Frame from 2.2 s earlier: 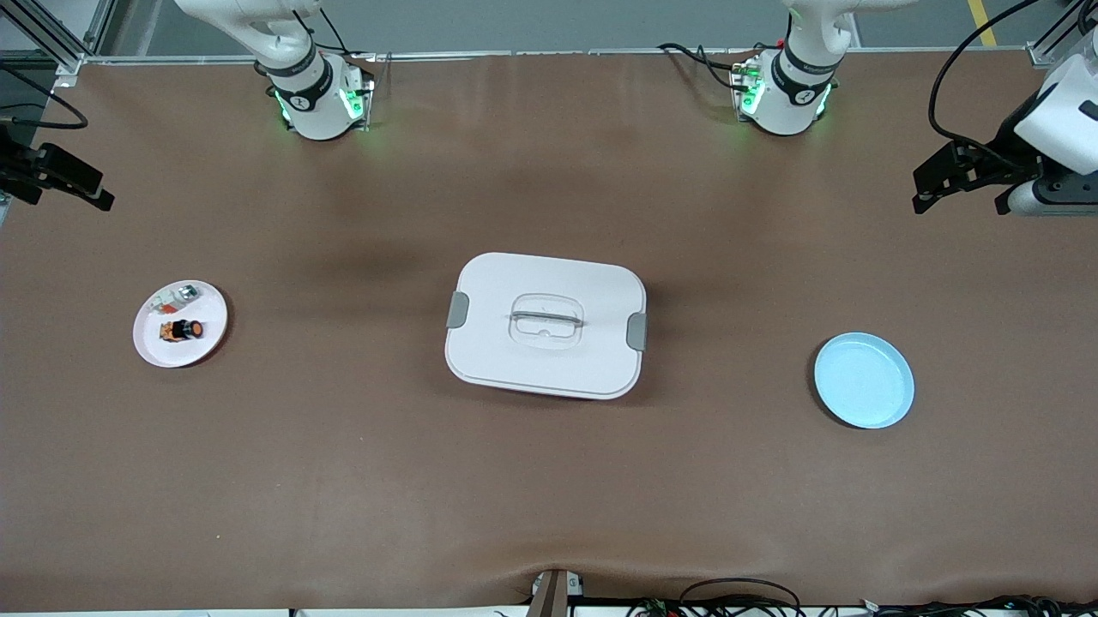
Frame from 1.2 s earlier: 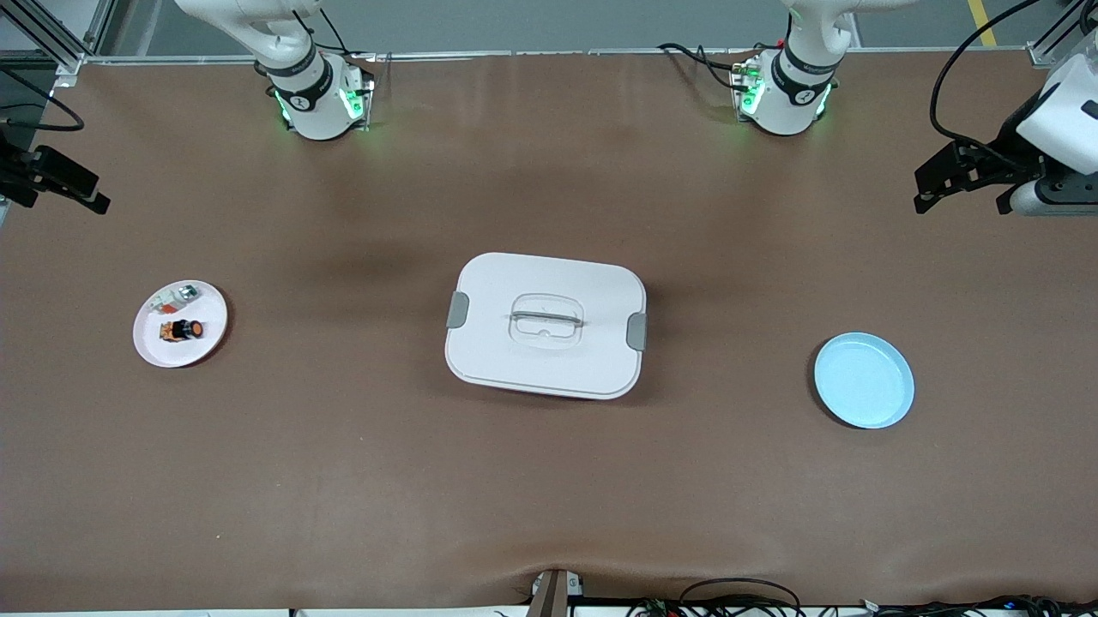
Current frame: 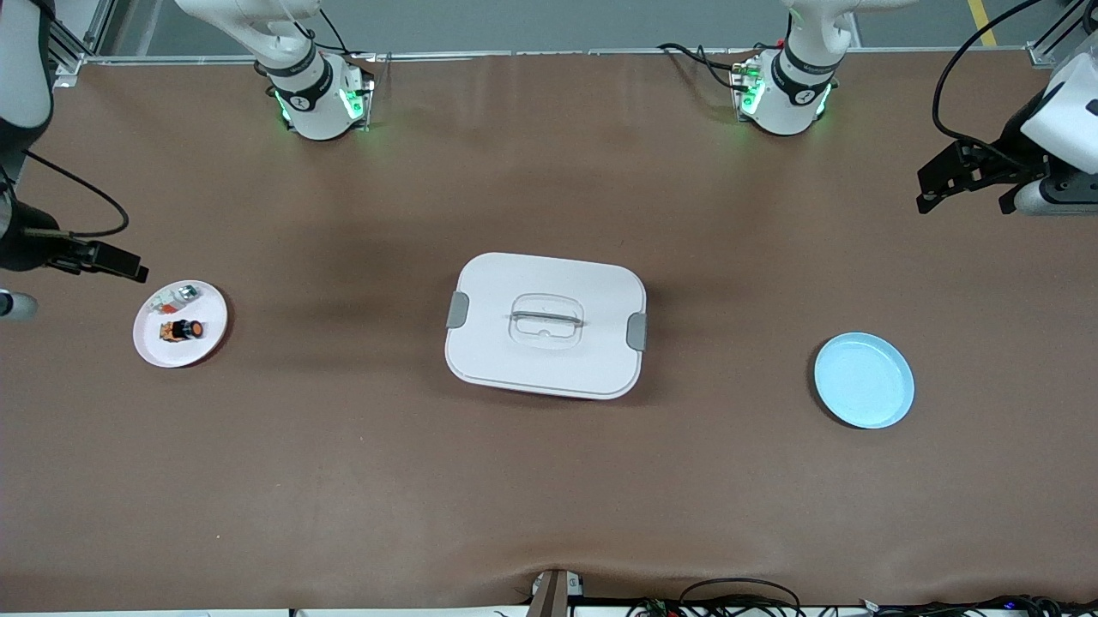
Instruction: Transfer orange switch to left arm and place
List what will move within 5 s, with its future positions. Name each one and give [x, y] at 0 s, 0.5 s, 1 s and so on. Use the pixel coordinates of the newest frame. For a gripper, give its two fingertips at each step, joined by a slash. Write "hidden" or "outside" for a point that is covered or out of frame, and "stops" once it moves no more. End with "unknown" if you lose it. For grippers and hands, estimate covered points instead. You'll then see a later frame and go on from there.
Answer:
orange and black switch: [182, 331] [182, 331] [182, 331] [182, 331] [182, 331] [182, 331] [182, 330] [182, 328] [182, 325] [183, 320] [207, 315]
robot's right gripper: [84, 269]/[143, 276] [89, 294]/[147, 299] [85, 327]/[138, 321] [110, 332]/[160, 325] [133, 334]/[177, 328] [150, 338]/[193, 333] [161, 337]/[203, 330] [162, 337]/[204, 329] [169, 337]/[200, 331] [160, 332]/[191, 328] [188, 313]/[220, 318]

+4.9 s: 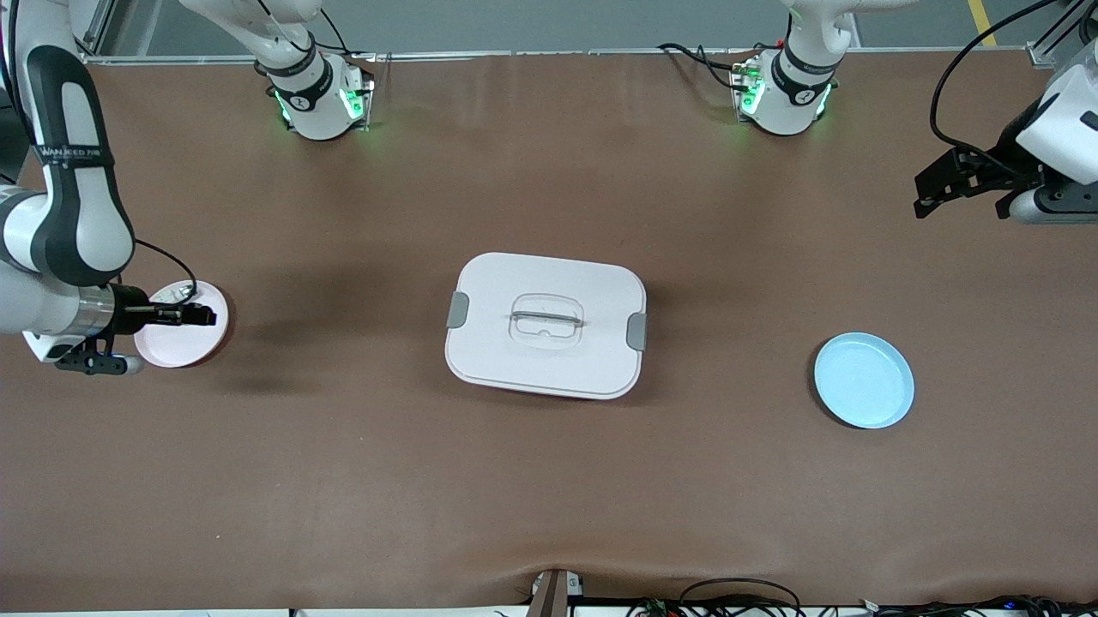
orange and black switch: [194, 315] [241, 314] [314, 303] [386, 293] [440, 288] [477, 292] [507, 294] [524, 289] [540, 284] [553, 280] [558, 278]
robot's left gripper: [919, 213]/[994, 213] [919, 213]/[994, 213] [915, 213]/[989, 214] [886, 213]/[955, 218] [826, 237]/[884, 248] [763, 263]/[812, 275] [689, 272]/[733, 283] [651, 276]/[680, 288] [608, 288]/[637, 300] [573, 297]/[602, 307] [559, 288]/[588, 298]
robot's right gripper: [179, 317]/[211, 319] [229, 309]/[260, 321] [313, 306]/[342, 326] [385, 285]/[412, 312] [443, 281]/[464, 314] [478, 286]/[494, 323] [509, 288]/[522, 328] [537, 285]/[548, 326] [546, 282]/[557, 324] [556, 275]/[567, 317] [562, 274]/[573, 317]

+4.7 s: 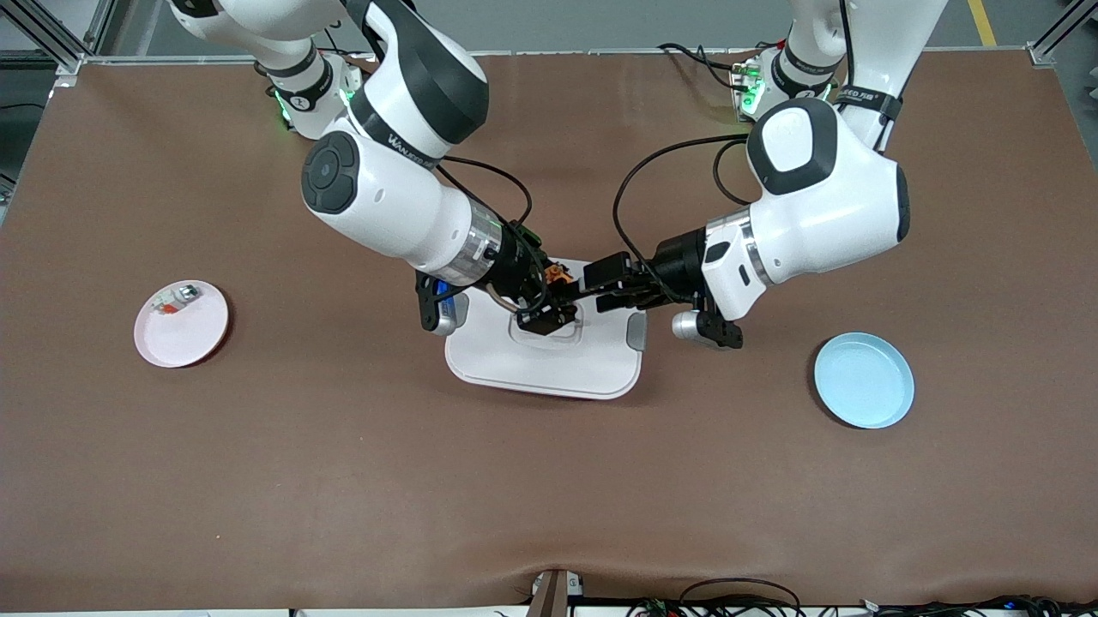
orange and black switch: [556, 278] [559, 278] [562, 280] [565, 282] [576, 296] [630, 328] [734, 350] [815, 370] [845, 380] [862, 384] [866, 382]
robot's left gripper: [566, 293]/[595, 304] [557, 286]/[585, 296] [557, 286]/[579, 294] [559, 287]/[573, 293] [560, 288]/[574, 295] [612, 314]/[628, 323] [743, 335]/[758, 348] [817, 355]/[829, 370] [853, 372]/[861, 389] [873, 376]/[877, 394] [871, 375]/[875, 391]
robot's right gripper: [558, 276]/[570, 318] [565, 278]/[574, 320] [569, 283]/[577, 326] [571, 283]/[579, 327] [571, 284]/[579, 329] [540, 300]/[557, 354] [429, 319]/[451, 372] [287, 302]/[324, 344] [190, 288]/[243, 314] [104, 301]/[164, 305] [70, 291]/[134, 294]

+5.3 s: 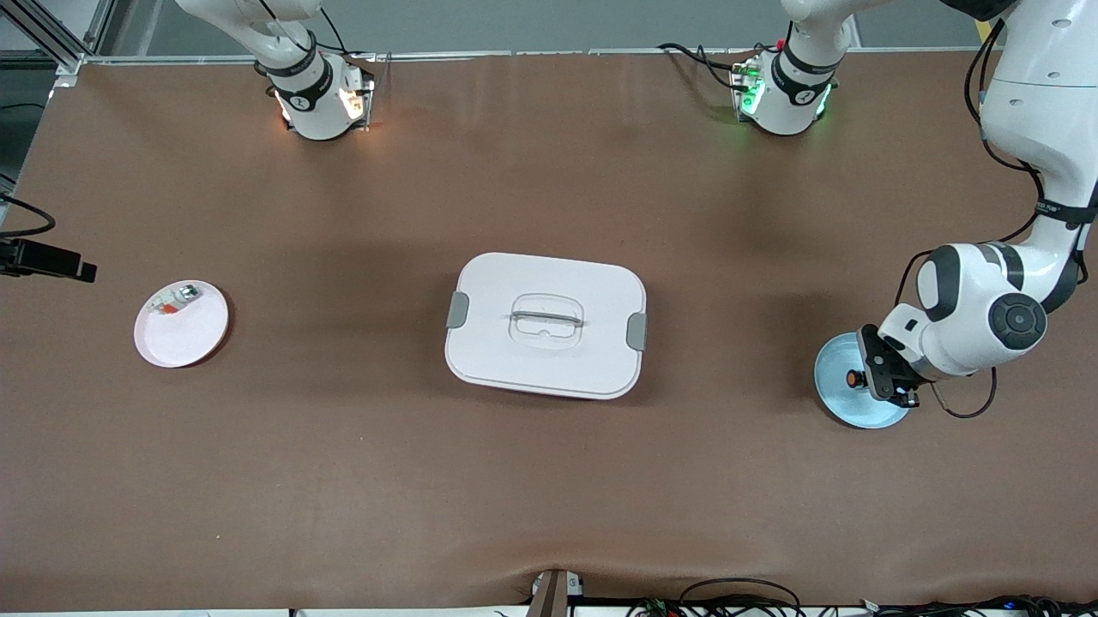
robot's left gripper: [872, 372]/[876, 388] [876, 372]/[880, 388] [869, 366]/[875, 395] [876, 369]/[896, 414] [887, 368]/[927, 412] [923, 362]/[979, 393] [950, 336]/[1017, 349] [955, 249]/[1029, 251] [935, 202]/[1010, 202] [922, 192]/[998, 194] [925, 196]/[1001, 197]
robot's right gripper: [25, 269]/[93, 274] [34, 258]/[103, 258] [42, 247]/[111, 242] [43, 237]/[113, 231] [57, 217]/[125, 209] [52, 210]/[119, 204] [52, 202]/[122, 195] [56, 199]/[126, 192] [41, 201]/[111, 196] [31, 208]/[101, 207] [25, 204]/[96, 204]

